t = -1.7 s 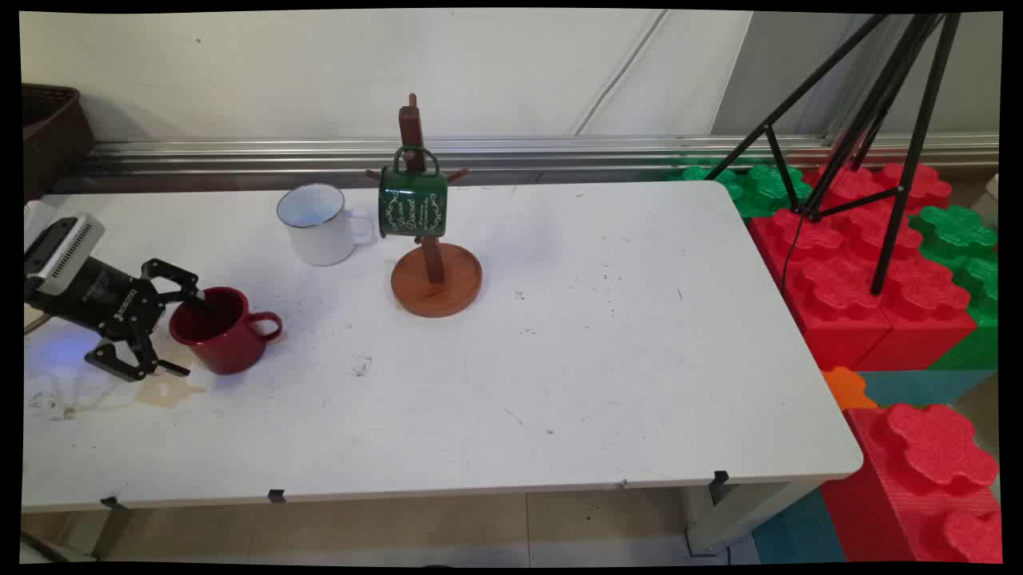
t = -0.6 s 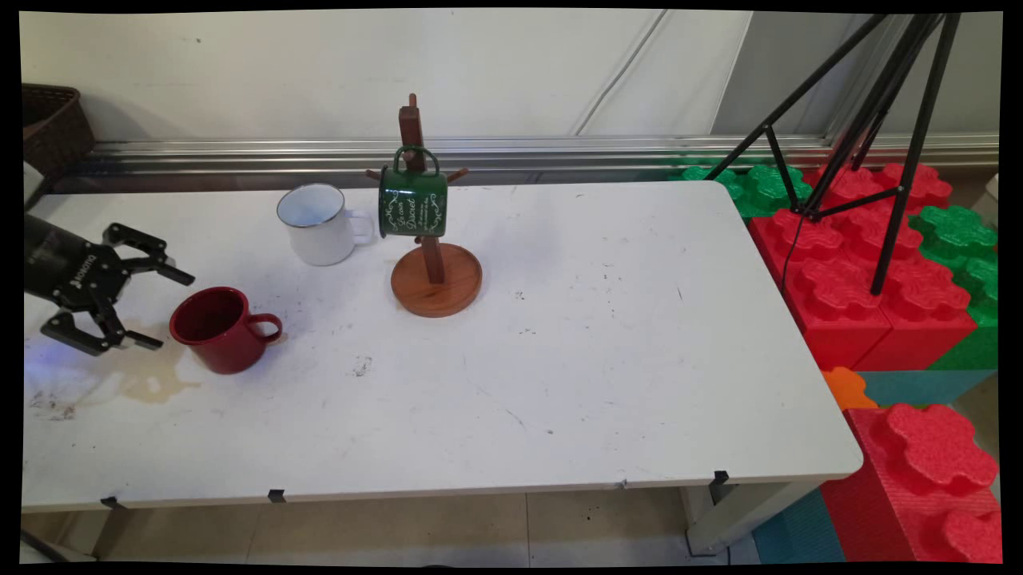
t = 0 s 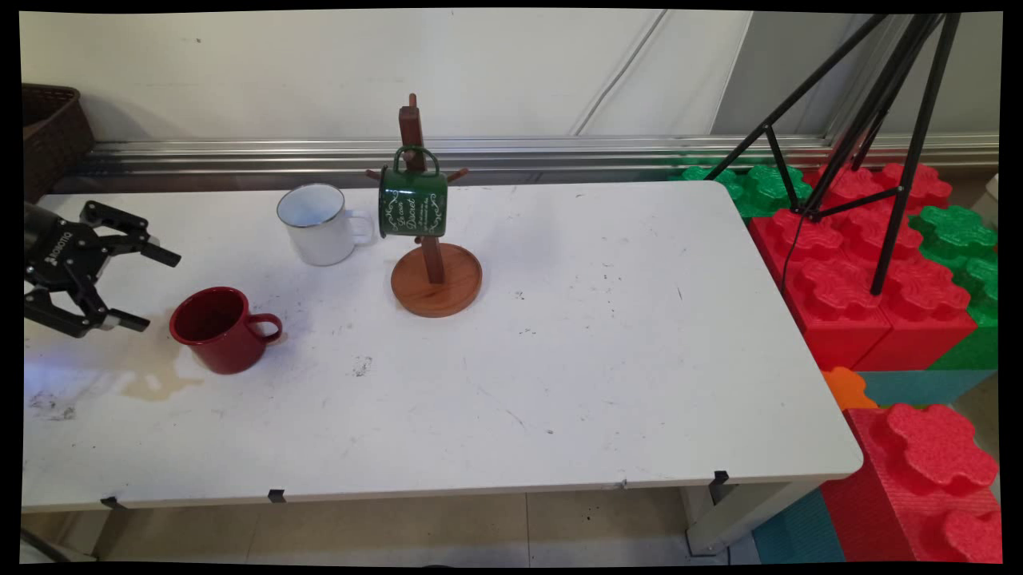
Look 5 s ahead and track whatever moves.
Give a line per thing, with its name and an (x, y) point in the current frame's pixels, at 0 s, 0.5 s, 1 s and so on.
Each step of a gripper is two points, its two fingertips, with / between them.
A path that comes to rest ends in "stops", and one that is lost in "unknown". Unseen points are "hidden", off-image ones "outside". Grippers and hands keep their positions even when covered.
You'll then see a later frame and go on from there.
gripper: (177, 260)/(149, 326) (188, 246)/(158, 310) (198, 231)/(167, 294) (214, 215)/(183, 276) (252, 196)/(227, 251) (299, 180)/(279, 232) (339, 184)/(324, 232) (372, 192)/(360, 236) (395, 195)/(387, 235) (408, 195)/(403, 234) (418, 202)/(417, 229)

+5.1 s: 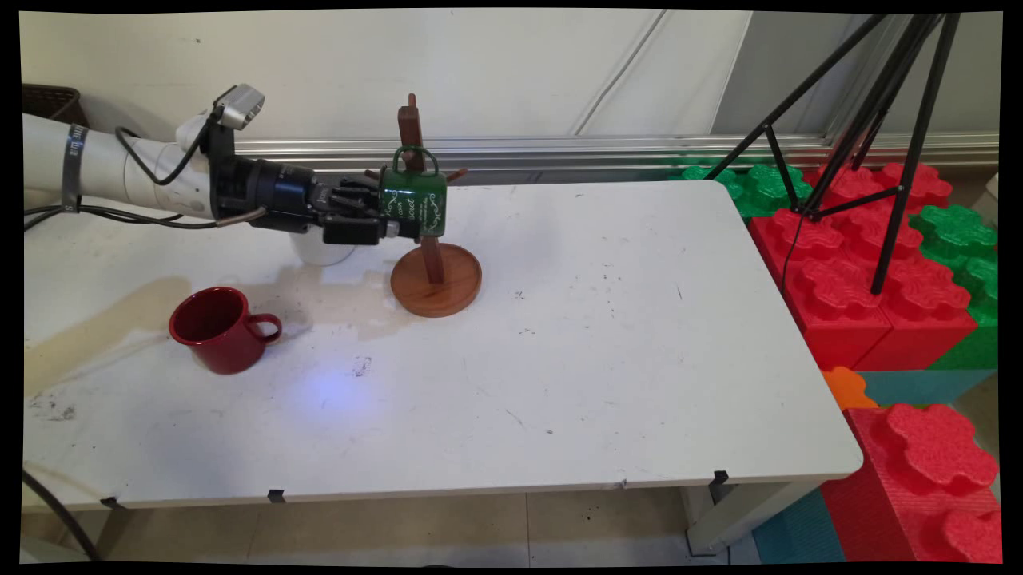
green patterned mug: (412, 201) (411, 200) (410, 197) (405, 194) (389, 195) (356, 201) (312, 204) (277, 204) (253, 208) (230, 212) (219, 222)
gripper: (419, 203)/(419, 228) (419, 213)/(419, 224) (418, 213)/(418, 222) (414, 211)/(413, 222) (398, 216)/(396, 227) (364, 226)/(361, 237) (320, 230)/(315, 241) (285, 228)/(279, 240) (261, 231)/(255, 242) (238, 234)/(231, 245) (226, 242)/(220, 253)

